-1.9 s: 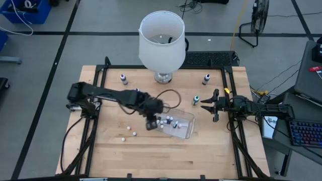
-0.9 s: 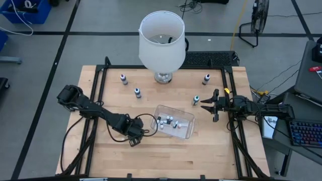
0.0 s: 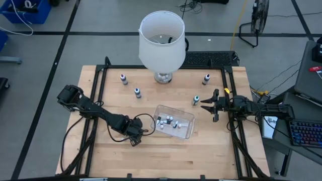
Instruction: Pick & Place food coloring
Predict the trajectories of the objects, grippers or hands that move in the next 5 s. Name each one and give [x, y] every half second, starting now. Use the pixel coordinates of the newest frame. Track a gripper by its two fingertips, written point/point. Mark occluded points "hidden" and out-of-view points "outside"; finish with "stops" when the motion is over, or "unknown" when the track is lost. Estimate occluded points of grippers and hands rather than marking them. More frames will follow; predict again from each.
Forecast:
clear plastic container: [173, 122] [173, 122] [173, 122] [170, 122] [167, 123] stops
small maroon food coloring bottle: [162, 126] [162, 126] [162, 126] hidden hidden hidden [154, 130] stops
small blue food coloring bottle: [163, 122] [163, 122] [163, 122] hidden hidden hidden [157, 127] stops
small orange food coloring bottle: [168, 118] [168, 118] [168, 118] hidden hidden hidden [162, 119] stops
robot's left gripper: [134, 130]/[136, 135] [138, 133]/[138, 135] [154, 122]/[154, 124] [156, 124]/[156, 126] [156, 124]/[156, 127] [156, 123]/[157, 129] [145, 119]/[146, 125] [129, 124]/[132, 128] [127, 124]/[131, 130] stops

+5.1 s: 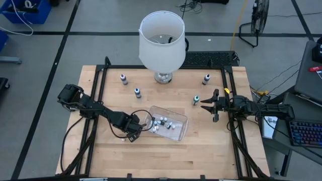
clear plastic container: [166, 124] [166, 124] [166, 124] [166, 124] [166, 124] [171, 123] [179, 123] stops
small white-capped food coloring bottle: [152, 121] [152, 121] [152, 121] [152, 121] [152, 121] [158, 121] [167, 120] stops
small dark red food coloring bottle: hidden hidden hidden hidden hidden hidden hidden [170, 116] [173, 107] [173, 102] [172, 99]
small maroon food coloring bottle: [154, 130] [154, 130] [154, 130] [154, 130] [154, 129] [159, 128] [167, 127] stops
small blue food coloring bottle: [157, 127] [157, 127] [157, 127] [157, 127] [157, 127] [163, 125] [172, 123] stops
small dark food coloring bottle: [157, 122] [157, 122] [157, 122] [157, 122] [157, 122] [164, 121] [175, 118] stops
small navy food coloring bottle: [164, 121] [164, 121] [164, 121] [164, 121] [164, 121] [171, 121] [182, 121] stops
small dark food coloring bottle: [170, 126] [170, 126] [170, 126] [170, 126] [170, 126] [174, 126] [182, 126] [186, 128] stops
small red food coloring bottle: [174, 127] [174, 127] [174, 127] [174, 127] [174, 127] [180, 126] [190, 125] stops
small orange food coloring bottle: [162, 119] [162, 119] [162, 119] [162, 119] [162, 119] [167, 123] [177, 128] [180, 129] stops
robot's left gripper: [128, 126]/[132, 132] [129, 126]/[133, 133] [126, 125]/[130, 131] [124, 124]/[128, 130] [130, 128]/[131, 129] [142, 121]/[143, 122] [155, 114]/[156, 115] [170, 113]/[170, 115] [177, 106]/[177, 108] [175, 102]/[174, 103] [175, 98]/[175, 100]
robot's right gripper: [200, 106]/[200, 102] [200, 106]/[200, 102] [200, 106]/[200, 102] [200, 106]/[200, 102] [200, 106]/[200, 102] [200, 106]/[200, 102] [200, 106]/[200, 102] [201, 105]/[201, 101] [202, 99]/[203, 95] [192, 101]/[192, 97] [171, 101]/[173, 92]

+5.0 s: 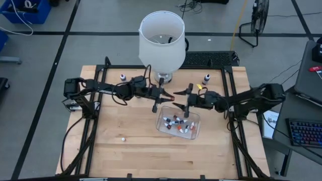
small dark red food coloring bottle: [172, 99] [172, 99] [172, 99] [177, 105] [176, 105] [174, 105] [173, 105] [173, 105] [172, 104] [174, 105] [174, 102]
robot's left gripper: [175, 98]/[175, 100] [175, 98]/[175, 100] [175, 98]/[175, 100] [175, 95]/[175, 100] [175, 102]/[174, 108] [175, 99]/[175, 107] stops
robot's right gripper: [171, 101]/[173, 92] [168, 101]/[170, 93] [169, 100]/[169, 98] [177, 104]/[177, 103] [178, 104]/[178, 103] [175, 105]/[175, 104] stops

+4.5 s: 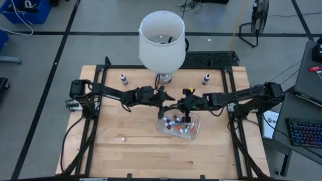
small dark red food coloring bottle: [174, 105] [174, 102] [174, 99] [169, 97] [166, 96] stops
robot's left gripper: [176, 100]/[176, 107] [176, 102]/[176, 105] [176, 100]/[176, 102] [171, 95]/[171, 97] [165, 95]/[165, 97] stops
robot's right gripper: [174, 106]/[174, 105] [174, 105]/[174, 104] [178, 109]/[179, 103] [179, 107]/[180, 102] [170, 108]/[171, 102] [167, 103]/[167, 97] [166, 99]/[167, 93] [166, 97]/[167, 91] stops

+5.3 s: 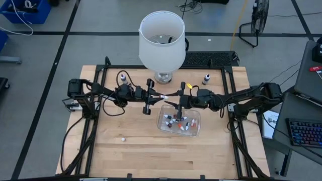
small dark red food coloring bottle: [164, 97] [164, 97] [165, 97] [172, 99] hidden hidden hidden hidden hidden hidden hidden
robot's left gripper: [164, 96]/[164, 97] [164, 96]/[164, 97] [164, 96]/[164, 98] [165, 92]/[164, 98] [166, 89]/[167, 97] [167, 90]/[167, 97] stops
robot's right gripper: [164, 99]/[165, 94] [164, 98]/[165, 93] [164, 96]/[165, 94] [172, 100]/[172, 99] [183, 111]/[183, 109] [189, 122]/[189, 121] [189, 122]/[188, 121] [186, 122]/[186, 121] [187, 121]/[187, 120] [188, 124]/[187, 119] [186, 120]/[185, 113]

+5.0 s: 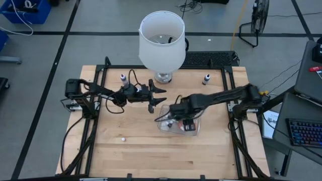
robot's left gripper: [167, 91]/[167, 98] [141, 109]/[141, 115] [125, 127]/[127, 131] [121, 137]/[123, 140] [120, 136]/[124, 141] [121, 136]/[124, 141] [121, 137]/[124, 141] [122, 136]/[125, 140] [121, 138]/[124, 142] [124, 140]/[124, 140] [125, 130]/[128, 135]
robot's right gripper: [186, 120]/[185, 113] [191, 107]/[191, 100] [192, 109]/[192, 102] [192, 113]/[192, 106] stops

